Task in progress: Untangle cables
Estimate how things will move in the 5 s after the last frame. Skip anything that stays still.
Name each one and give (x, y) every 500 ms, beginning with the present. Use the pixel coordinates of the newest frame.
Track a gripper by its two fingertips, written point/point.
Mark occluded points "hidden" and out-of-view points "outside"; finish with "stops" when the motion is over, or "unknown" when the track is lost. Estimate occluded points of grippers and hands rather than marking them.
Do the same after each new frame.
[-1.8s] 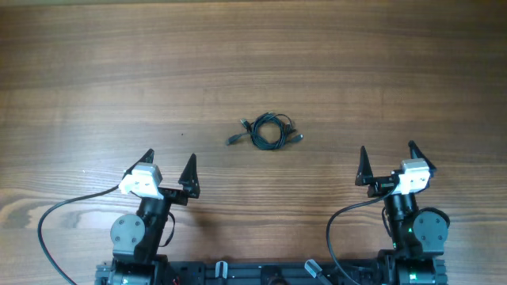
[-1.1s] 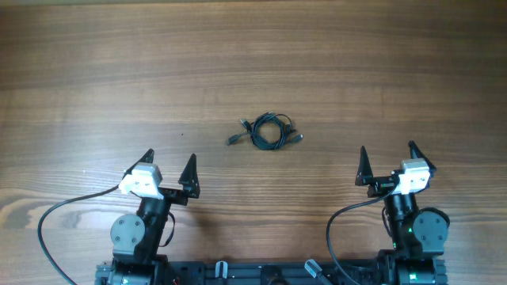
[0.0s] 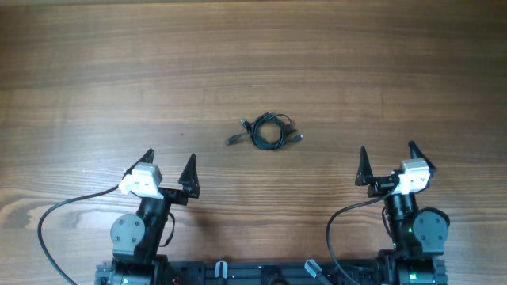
tangled black cable bundle: (268, 131) (268, 131) (268, 131) (268, 131) (268, 131) (267, 131) (265, 130) (260, 128) (253, 130) (249, 143) (248, 145)
robot's left gripper: (154, 150)/(193, 154) (161, 149)/(201, 161) (188, 127)/(224, 136) (261, 130)/(292, 145) (263, 126)/(293, 139) (272, 126)/(290, 134) (281, 130)/(281, 130) (274, 121)/(275, 121) (245, 131)/(245, 131) (222, 154)/(245, 124) (210, 154)/(235, 125)

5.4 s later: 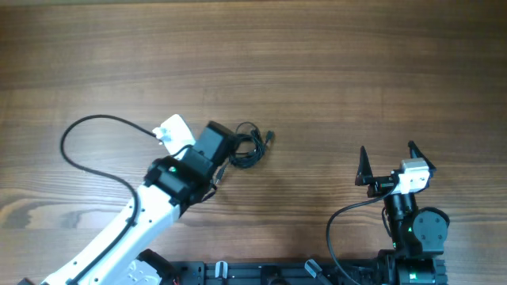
tangled black cable bundle: (246, 148) (246, 148) (246, 148) (246, 148) (248, 143) (235, 148) (241, 158) (247, 168) (247, 168) (234, 157) (216, 140)
robot's left gripper: (178, 162)/(212, 139) (199, 141)/(233, 122) (218, 138)/(253, 129) (221, 136)/(239, 137) (235, 133)/(241, 134) (217, 150)/(218, 150) (217, 186)/(243, 158) (220, 190)/(247, 163) (215, 185)/(235, 167) (223, 178)/(223, 178) (198, 153)/(199, 152)

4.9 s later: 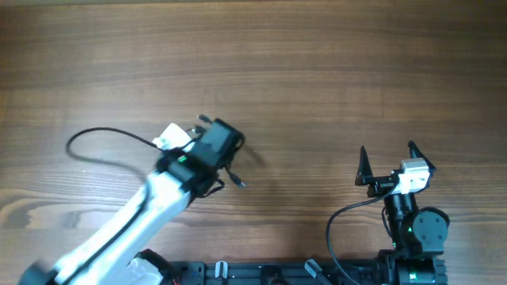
tangled black cable bundle: (220, 146) (215, 130) (220, 122) (224, 121) (228, 123) (233, 124) (237, 123) (239, 123) (245, 126) (248, 124) (253, 123)
robot's left gripper: (203, 160)/(203, 160) (199, 132)/(199, 132) (205, 126)/(206, 126) (211, 125)/(211, 125) (222, 133)/(222, 133) (229, 131)/(229, 130) (230, 131)/(230, 131) (232, 131)/(232, 131) (236, 134)/(237, 133) (222, 132)/(223, 132) (239, 131)/(239, 131)
robot's right gripper: (363, 147)/(408, 142) (357, 146)/(367, 151) (347, 137)/(372, 140) (288, 146)/(298, 130) (238, 174)/(244, 145) (229, 175)/(239, 152) (229, 166)/(243, 142) (232, 162)/(238, 152) (234, 162)/(237, 158) (246, 150)/(246, 150) (250, 132)/(250, 132)

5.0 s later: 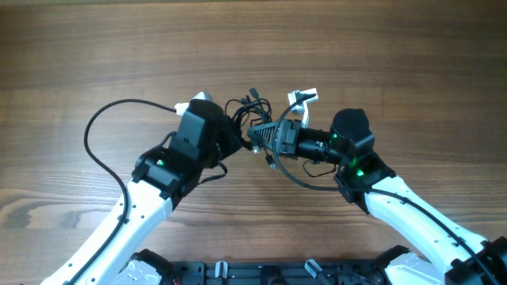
tangled black cable bundle: (252, 123) (261, 126) (266, 128) (261, 122) (261, 116) (269, 121) (278, 132) (280, 129) (273, 127) (270, 124) (269, 122)
robot's left gripper: (238, 131)/(238, 131) (254, 134)/(254, 134) (263, 134)/(263, 134) (249, 124)/(249, 124) (247, 113)/(247, 113) (248, 119)/(248, 119) (269, 136)/(269, 136) (273, 128)/(274, 128) (267, 122)/(267, 122) (263, 116)/(263, 116) (250, 109)/(250, 109)
robot's right gripper: (249, 131)/(250, 132) (261, 132)/(262, 133) (263, 126)/(270, 135) (272, 127)/(288, 129) (266, 149)/(275, 140) (269, 154)/(270, 154) (269, 144)/(269, 144) (281, 122)/(281, 122) (269, 127)/(286, 127) (288, 124)/(297, 124) (282, 149)/(290, 139)

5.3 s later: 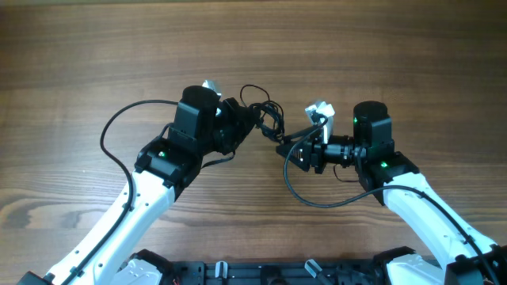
tangled black cable bundle: (268, 120) (265, 130) (279, 136) (284, 133) (286, 127) (286, 129) (276, 129) (263, 128) (262, 129) (264, 128) (254, 134)
robot's left gripper: (258, 114)/(258, 114) (253, 126)/(253, 126) (272, 131)/(273, 131) (278, 137)/(278, 137) (278, 136)/(278, 136) (277, 142)/(277, 142) (275, 141)/(276, 141) (262, 133)/(262, 132) (263, 127)/(263, 127) (274, 120)/(274, 120) (243, 119)/(243, 118)
robot's right gripper: (277, 149)/(284, 140) (279, 143)/(279, 143) (276, 143)/(277, 143) (286, 132)/(286, 132) (289, 118)/(289, 118) (301, 99)/(301, 99) (285, 106)/(285, 106) (274, 116)/(275, 116) (275, 126)/(276, 126) (262, 140)/(274, 134) (276, 139)/(301, 141)

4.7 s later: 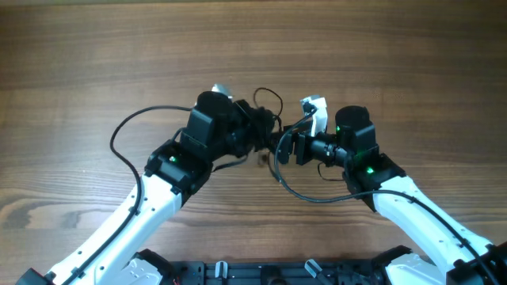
tangled black cable bundle: (265, 128) (259, 139) (266, 149) (269, 158) (272, 168) (277, 156) (283, 145) (282, 148) (280, 154) (278, 160) (277, 162)
robot's left gripper: (270, 114)/(270, 114) (249, 122)/(249, 122) (258, 145)/(258, 146) (262, 150)/(262, 150) (266, 164)/(266, 164) (269, 157)/(276, 162) (234, 139)/(261, 122) (233, 140)/(260, 144) (233, 139)/(258, 148) (248, 135)/(269, 146) (270, 143)/(270, 143)
robot's right gripper: (261, 139)/(284, 130) (273, 148)/(297, 140) (277, 156)/(287, 132) (277, 150)/(284, 127) (279, 167)/(276, 139) (272, 150)/(272, 150) (278, 124)/(279, 124) (272, 143)/(273, 142) (272, 153)/(272, 152) (273, 158)/(272, 157) (273, 159)/(272, 155)

